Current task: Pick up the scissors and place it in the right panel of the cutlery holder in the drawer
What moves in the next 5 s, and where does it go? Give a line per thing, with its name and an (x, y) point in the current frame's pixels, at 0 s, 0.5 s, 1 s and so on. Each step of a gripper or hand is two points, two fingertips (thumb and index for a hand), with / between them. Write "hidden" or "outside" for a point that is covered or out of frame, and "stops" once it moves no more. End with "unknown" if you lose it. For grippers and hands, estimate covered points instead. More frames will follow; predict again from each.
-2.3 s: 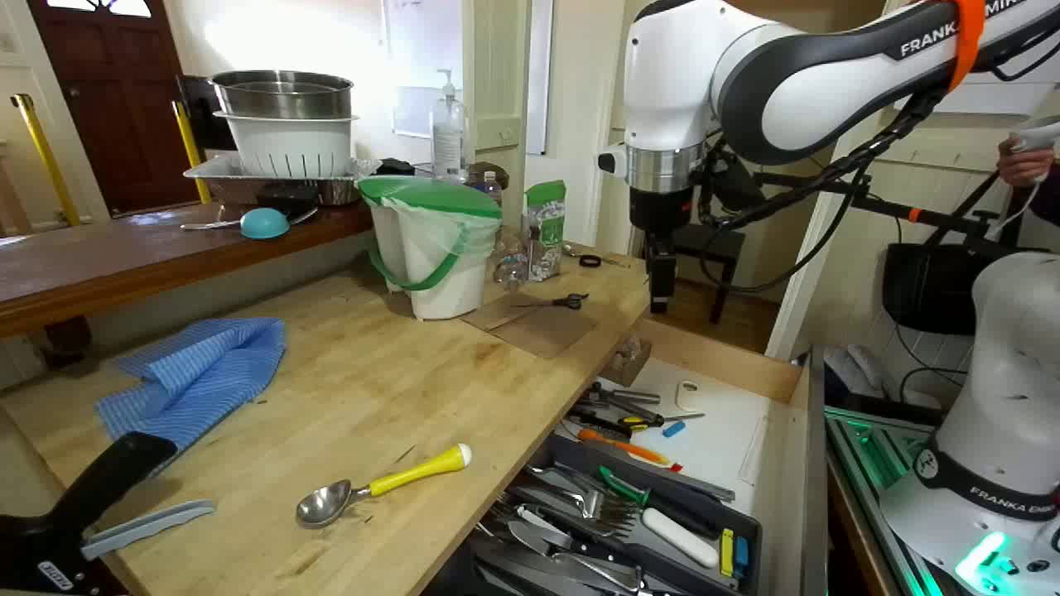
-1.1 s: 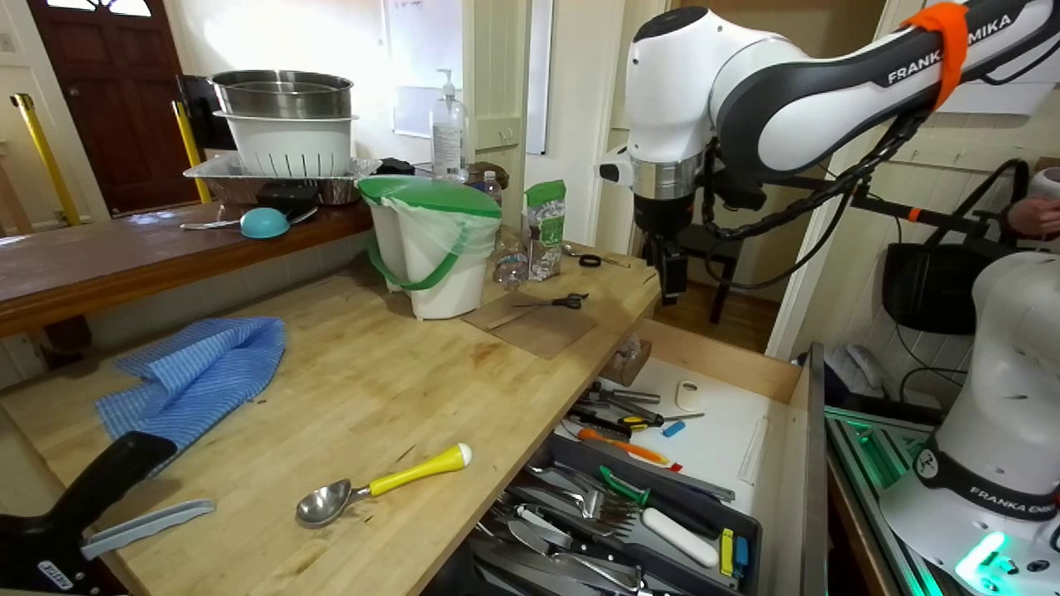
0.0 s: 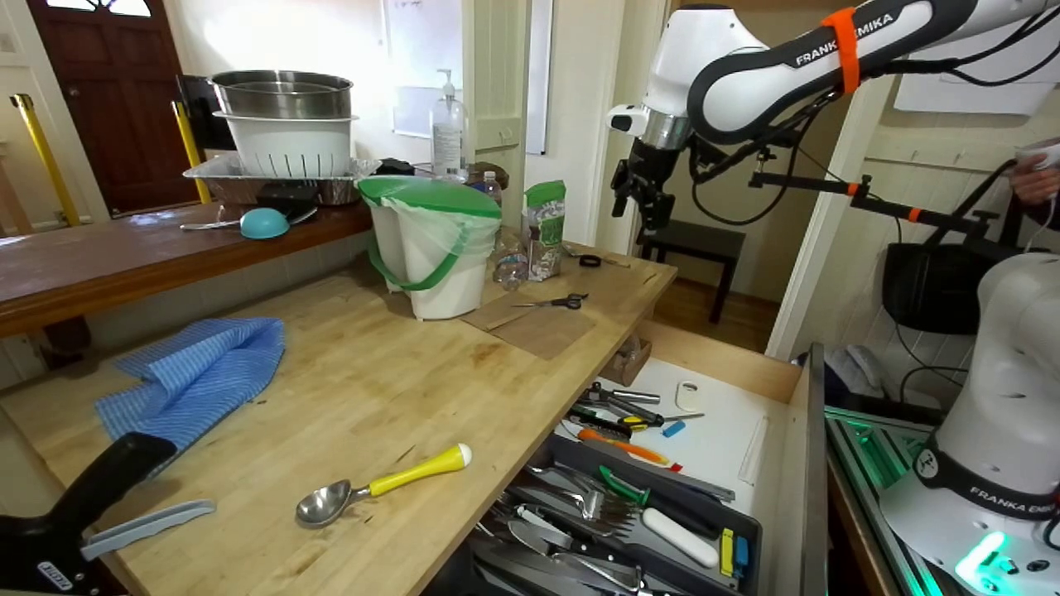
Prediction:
person's hand: (1047, 172)/(1025, 159) (982, 213)/(955, 203) (1048, 225)/(1039, 218) outside outside outside (1055, 187)/(1042, 175) (1047, 179)/(1026, 165) (1029, 194)/(1010, 182) outside outside
gripper: (618, 217)/(641, 243) (610, 235)/(629, 257) (595, 236)/(611, 255) (586, 238)/(599, 256) (577, 257)/(586, 274) (568, 271)/(572, 289) (589, 209)/(583, 227) (598, 210)/(593, 227) (582, 234)/(583, 251) (577, 258)/(583, 275) (559, 270)/(565, 292)

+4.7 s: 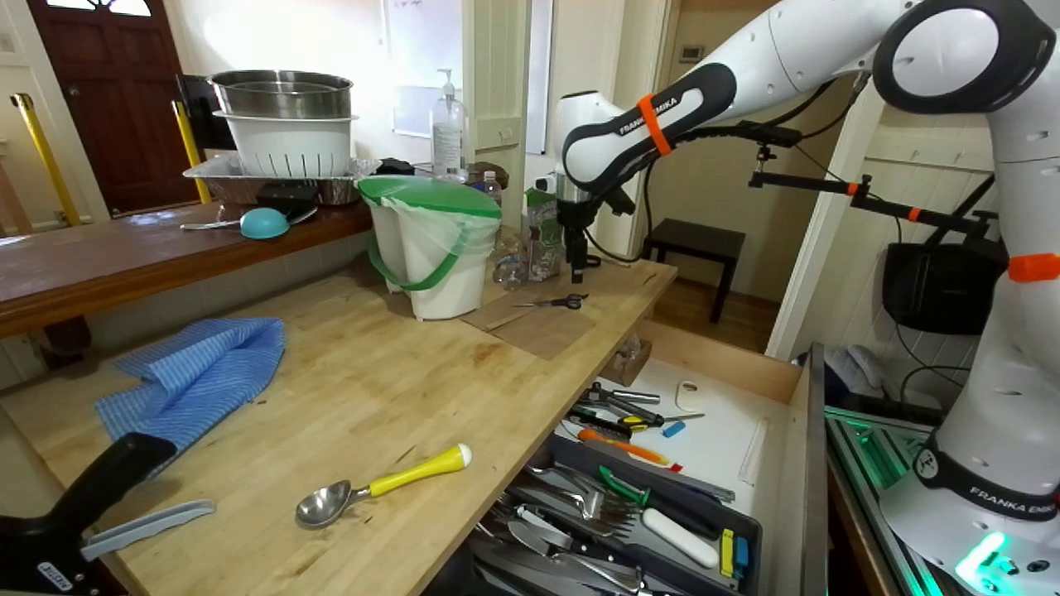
black-handled scissors: (558, 301) (558, 301) (558, 301) (558, 301) (558, 301) (558, 301) (558, 299) (561, 294) (577, 281) (574, 292) (584, 290)
gripper: (572, 262)/(579, 281) (555, 272)/(560, 294) (556, 279)/(562, 301) (557, 285)/(563, 302) (554, 288)/(561, 305) (553, 292)/(559, 307) (555, 297)/(557, 302) (556, 291)/(558, 296) (576, 275)/(579, 280) (570, 295)/(577, 299) (573, 285)/(580, 291)

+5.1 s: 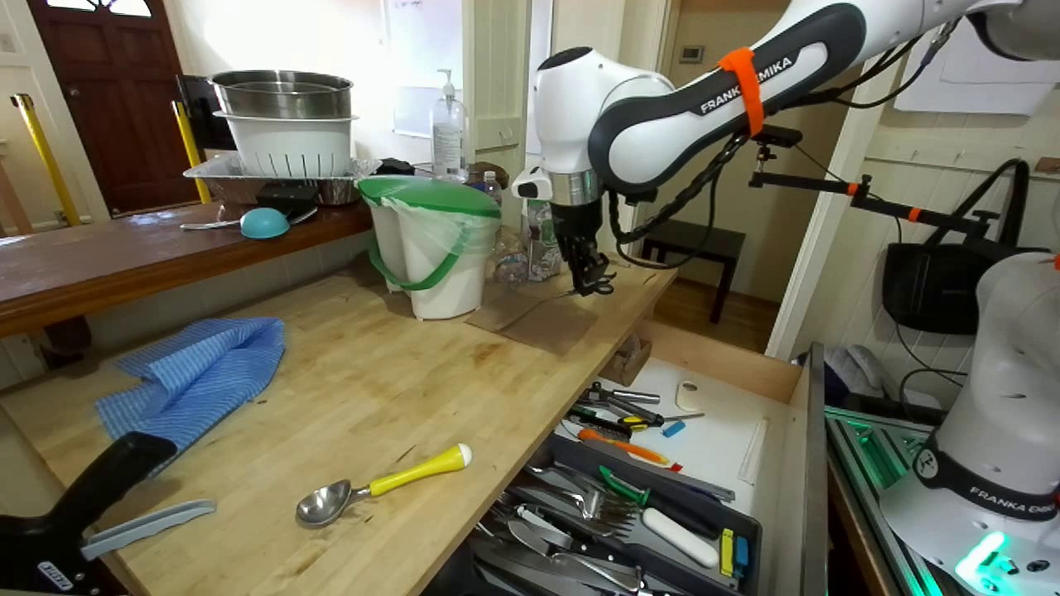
black-handled scissors: (588, 288) (622, 318) (656, 347) (656, 364) (651, 379) (639, 377) (632, 381) (651, 419) (663, 453) (661, 469) (649, 467)
gripper: (581, 286)/(587, 292) (626, 323)/(629, 331) (651, 344)/(653, 352) (639, 372)/(644, 380) (645, 378)/(653, 384) (624, 373)/(630, 378) (623, 374)/(629, 379) (641, 410)/(646, 418) (655, 453)/(659, 463) (650, 460)/(650, 471) (642, 450)/(637, 459)

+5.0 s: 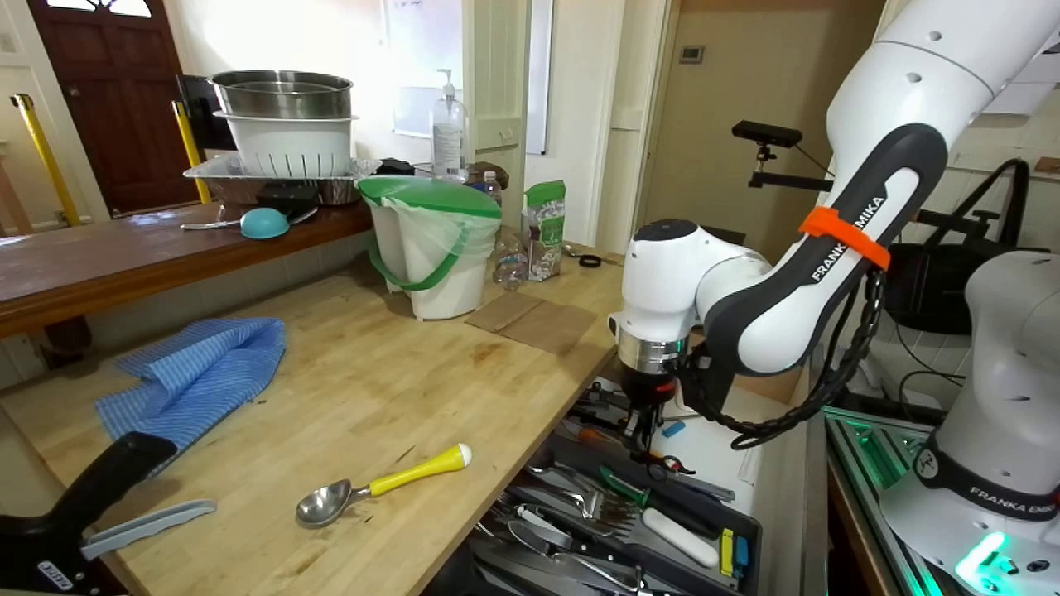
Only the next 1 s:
black-handled scissors: (649, 467) (624, 479) (621, 481)
gripper: (642, 450)/(637, 459) (621, 439)/(615, 455) (615, 432)/(614, 473)

